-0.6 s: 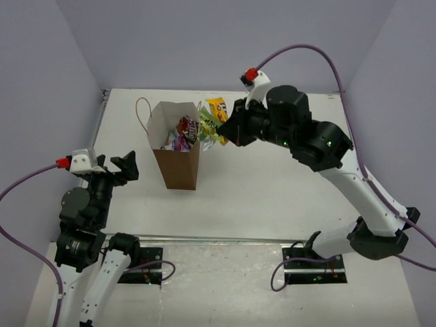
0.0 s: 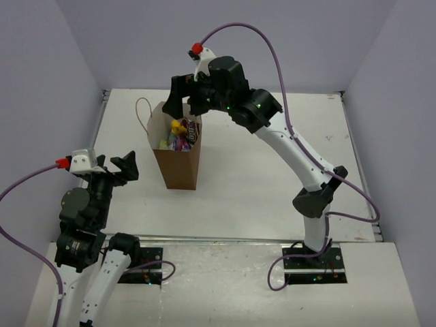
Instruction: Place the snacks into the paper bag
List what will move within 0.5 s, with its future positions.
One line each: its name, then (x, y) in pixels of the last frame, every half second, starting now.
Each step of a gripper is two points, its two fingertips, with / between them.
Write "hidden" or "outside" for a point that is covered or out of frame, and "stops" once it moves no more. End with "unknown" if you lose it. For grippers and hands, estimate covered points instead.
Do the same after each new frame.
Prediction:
yellow candy packet: (178, 128) (164, 141)
robot's right gripper: (164, 108)/(187, 101) (225, 128)/(248, 120)

